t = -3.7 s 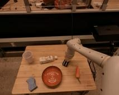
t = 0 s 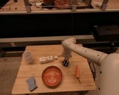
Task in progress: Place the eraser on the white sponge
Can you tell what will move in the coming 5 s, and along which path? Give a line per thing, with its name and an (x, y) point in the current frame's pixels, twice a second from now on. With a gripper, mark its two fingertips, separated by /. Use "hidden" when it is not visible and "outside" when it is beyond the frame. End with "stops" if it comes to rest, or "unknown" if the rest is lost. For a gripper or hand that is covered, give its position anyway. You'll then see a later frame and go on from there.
black and white striped eraser: (66, 62) (66, 62) (66, 62) (66, 62) (66, 62) (65, 62) (65, 62) (64, 62) (64, 62) stops
robot's right gripper: (69, 64)/(59, 58) (68, 64)/(58, 58) (68, 64)/(58, 58) (70, 62)/(60, 58) (68, 62)/(61, 60) (64, 61)/(63, 61) (63, 61)/(63, 61) (63, 61)/(62, 61) stops

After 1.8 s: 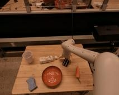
black and white striped eraser: (66, 62) (66, 62) (65, 62) (65, 62) (64, 62) (64, 62) (63, 62) (63, 62) (62, 62) (62, 62) (60, 63)
robot's right gripper: (69, 62)/(59, 59) (66, 61)/(62, 61) (64, 61)/(63, 61) (63, 61)/(63, 61) (63, 61)/(62, 61) (63, 61)/(62, 60) (63, 60)/(62, 60) (62, 60)/(62, 60) (62, 60)/(61, 60) (61, 60)/(60, 60) (60, 61)/(59, 60)

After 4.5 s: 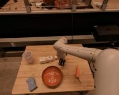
black and white striped eraser: (62, 62) (60, 63) (59, 64) (57, 64) (56, 65) (54, 66) (53, 67) (51, 68) (50, 69) (48, 69) (47, 70)
robot's right gripper: (61, 60)/(60, 60) (60, 61)/(59, 60) (59, 62)/(58, 61) (58, 63)/(57, 63) (57, 64)/(56, 64) (55, 65)/(55, 65) (53, 65)/(53, 65) (50, 66)/(49, 66) (48, 66)/(48, 66) (46, 67)/(45, 67) (44, 67)/(43, 68)

